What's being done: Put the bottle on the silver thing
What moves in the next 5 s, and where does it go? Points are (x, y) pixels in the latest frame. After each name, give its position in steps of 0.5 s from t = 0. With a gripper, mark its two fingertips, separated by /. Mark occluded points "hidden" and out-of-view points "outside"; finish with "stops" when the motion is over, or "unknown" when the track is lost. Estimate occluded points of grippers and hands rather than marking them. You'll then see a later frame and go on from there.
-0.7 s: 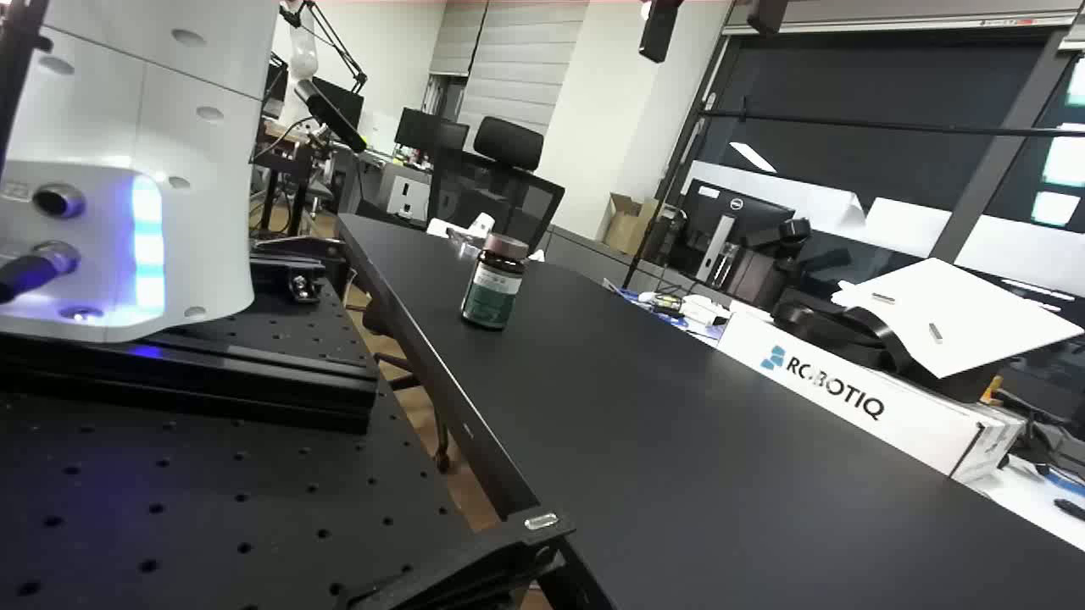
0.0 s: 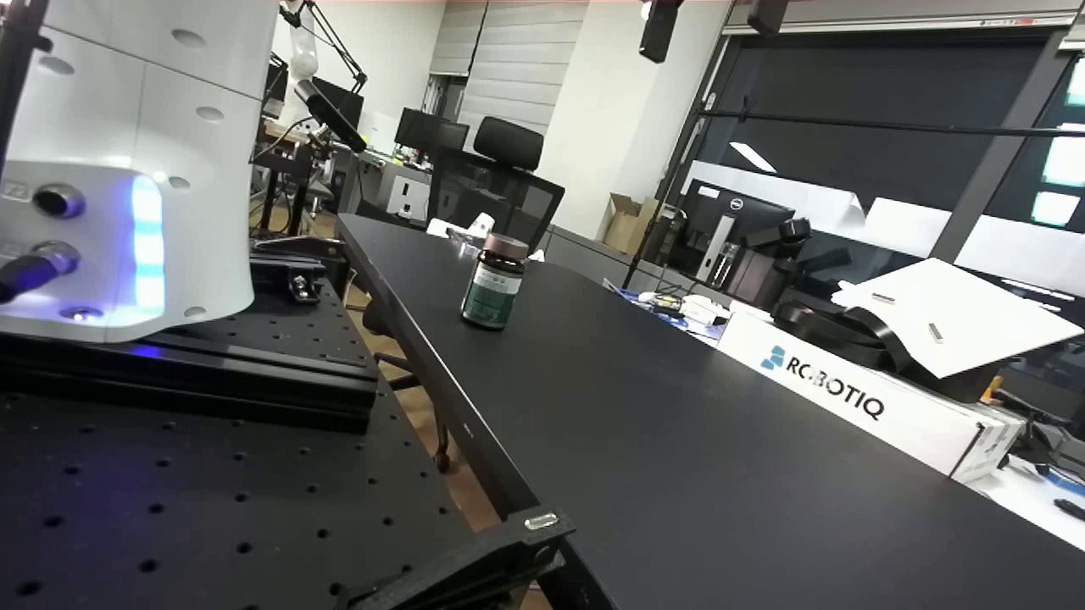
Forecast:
brown bottle with green label: (495, 283) (495, 283) (495, 283) (495, 283) (495, 283) (495, 283) (495, 283) (496, 282) (513, 263) (530, 245) (544, 228)
gripper: (763, 32)/(660, 59) (729, 98)/(650, 101) (625, 150)/(567, 140) (579, 187)/(527, 171) (552, 214)/(503, 196) (541, 236)/(492, 215) (536, 251)/(488, 229) (524, 261)/(491, 245) (563, 215)/(532, 203) (569, 202)/(537, 191) (571, 205)/(538, 194)

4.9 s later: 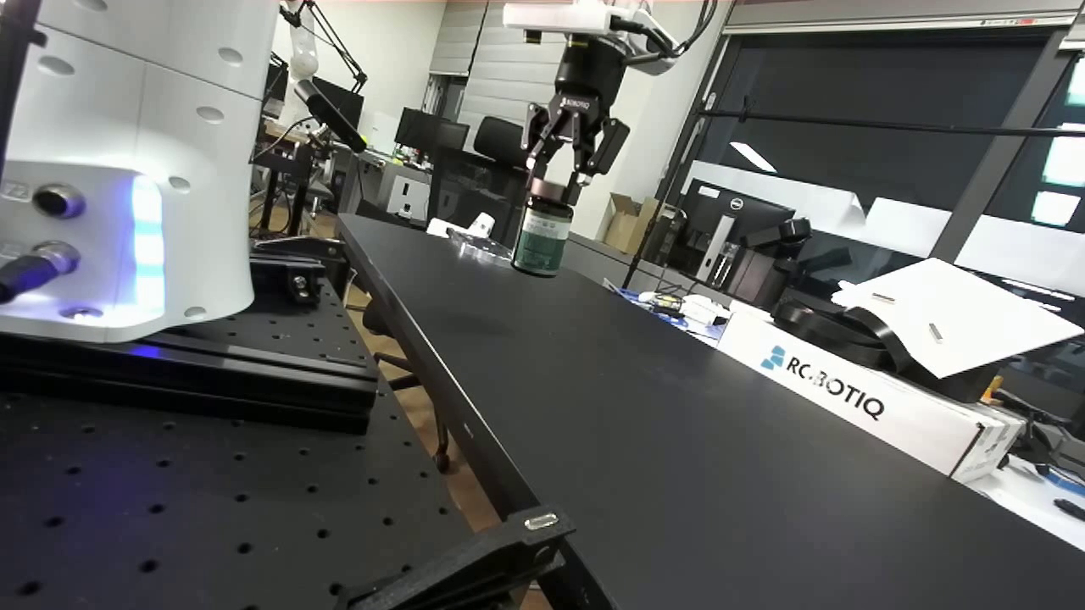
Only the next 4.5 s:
brown bottle with green label: (544, 229) (539, 225) (535, 220) (528, 219) (518, 231) stops
gripper: (570, 203)/(537, 192) (577, 215)/(547, 205) (565, 208)/(539, 201) (543, 203)/(519, 198) (531, 215)/(509, 210) (536, 218)/(515, 211) (530, 219)/(509, 210) (530, 220)/(509, 211) (537, 224)/(506, 210) (559, 184)/(526, 172)

